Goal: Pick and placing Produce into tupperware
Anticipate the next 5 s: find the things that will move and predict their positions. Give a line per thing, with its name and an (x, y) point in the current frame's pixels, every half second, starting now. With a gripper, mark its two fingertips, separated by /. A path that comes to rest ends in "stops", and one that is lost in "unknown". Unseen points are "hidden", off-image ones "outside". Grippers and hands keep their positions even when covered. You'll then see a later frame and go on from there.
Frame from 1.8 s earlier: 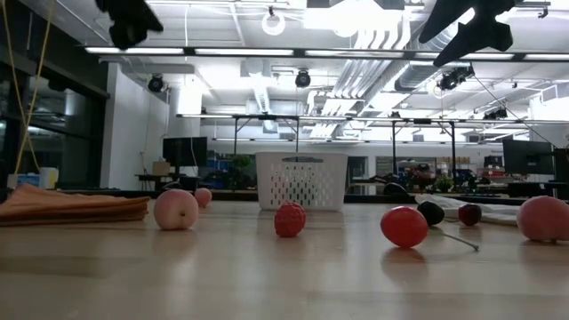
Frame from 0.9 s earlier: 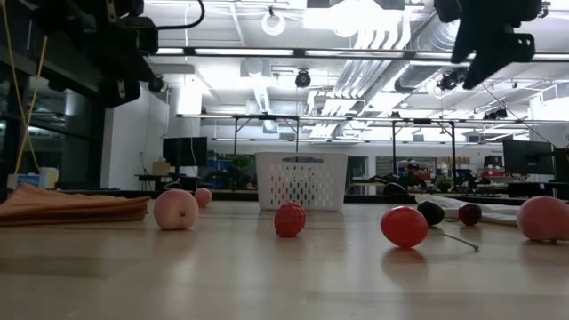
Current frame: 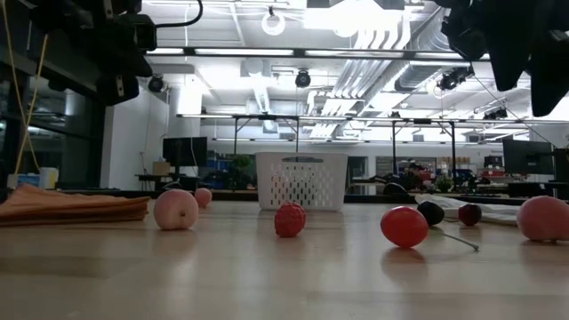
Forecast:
large pink peach: (544, 219) (544, 219) (544, 219) (544, 219) (544, 219) (544, 219) (543, 221) (538, 211) (530, 184) (521, 157) (463, 79)
robot's left gripper: (150, 74)/(150, 73) (149, 74)/(149, 74) (146, 77)/(146, 76) (146, 77)/(146, 76) (143, 79)/(143, 78) stops
robot's right gripper: (505, 93)/(542, 116) (525, 117)/outside (512, 136)/(559, 147) (515, 167)/(557, 173) (523, 204)/(562, 204) (531, 228)/outside (531, 226)/(559, 227) (534, 225)/(557, 227) (539, 225)/(559, 227) (507, 156)/(527, 165) (437, 67)/(453, 83)

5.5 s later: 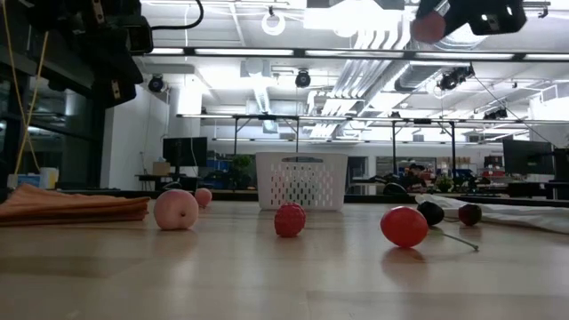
large pink peach: (429, 27) (415, 23) (405, 37) (391, 59) (371, 88) (345, 106) (323, 124) (314, 151) (313, 176) hidden hidden
robot's left gripper: (140, 81)/(140, 80) (141, 81)/(141, 81) (154, 79)/(154, 79) stops
robot's right gripper: (419, 24)/(430, 42) (408, 16)/(415, 31) (400, 36)/(405, 48) (388, 54)/(391, 65) (364, 85)/(367, 95) (339, 102)/(342, 111) (318, 121)/(321, 128) (311, 149)/(314, 154) (309, 168)/(312, 172) (306, 167)/(310, 173) (300, 161)/(306, 168)

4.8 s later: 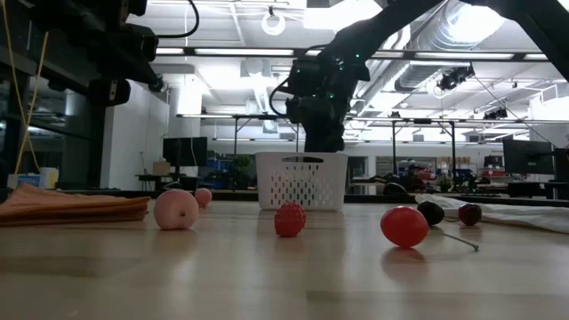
robot's left gripper: (155, 82)/(156, 82) (155, 82)/(155, 82) (155, 82)/(155, 82) (155, 82)/(155, 82) (155, 82)/(156, 82) (155, 82)/(155, 82) (163, 60)/(163, 59) (162, 61)/(162, 60) (160, 59)/(160, 59) (158, 55)/(158, 55) (149, 62)/(149, 62)
robot's right gripper: (305, 167)/(310, 173) (292, 132)/(297, 140) (305, 100)/(308, 109) (344, 76)/(348, 88) (366, 46)/(367, 63) (388, 56)/(390, 76) (421, 58)/(423, 78) (438, 77)/(441, 92) (416, 79)/(419, 91) (426, 84)/(418, 95) (424, 109)/(414, 116)

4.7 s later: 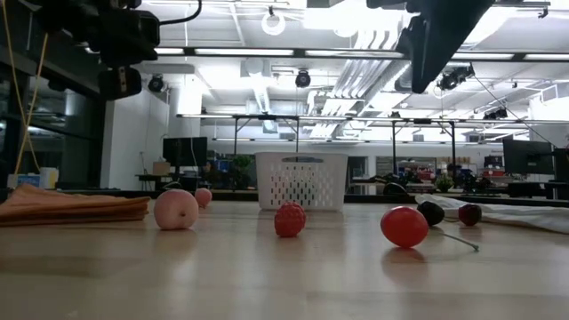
small black fruit: (429, 213) (429, 213) (429, 213) (429, 213) (438, 214) (447, 215) stops
robot's left gripper: (155, 57)/(155, 57) (148, 63)/(148, 62) (139, 68)/(139, 68) stops
robot's right gripper: (426, 84)/(417, 94) (417, 132)/(408, 137) (415, 155)/(407, 159) (432, 182)/(422, 185) (435, 203)/(426, 204) (430, 205)/(422, 206) (438, 205)/(428, 207) (463, 208)/(446, 209) (455, 207)/(437, 208) (454, 218)/(437, 217) (453, 226)/(437, 225)

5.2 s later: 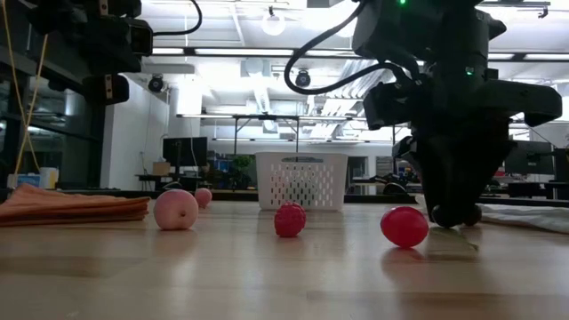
small black fruit: (447, 215) (446, 212) (430, 180) (402, 107) (401, 49) (409, 22) (398, 25) (362, 52) (335, 86) (324, 110) (317, 132)
robot's left gripper: (138, 69)/(138, 69) (138, 69)/(138, 69) (138, 69)/(138, 69) (138, 69)/(138, 69) (139, 70)/(139, 70) (142, 75)/(142, 74) (148, 76)/(148, 76) (153, 77)/(153, 77) stops
robot's right gripper: (454, 226)/(438, 225) (451, 225)/(441, 225) (423, 191)/(415, 193) (398, 112)/(395, 119) (390, 44)/(391, 53) (402, 17)/(404, 27) (392, 21)/(395, 28) (354, 55)/(357, 61) (327, 93)/(330, 99) (313, 105)/(315, 109) (313, 131)/(316, 134)

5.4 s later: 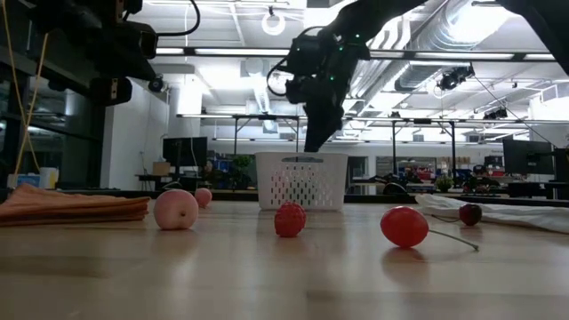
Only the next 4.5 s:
small black fruit: (311, 148) (315, 164) hidden hidden hidden hidden hidden hidden hidden hidden
robot's right gripper: (308, 152)/(310, 154) (310, 166)/(312, 167) (310, 165)/(314, 167) (299, 135)/(304, 140) (307, 74)/(312, 82) (329, 5)/(333, 17) outside outside outside outside/(453, 16)

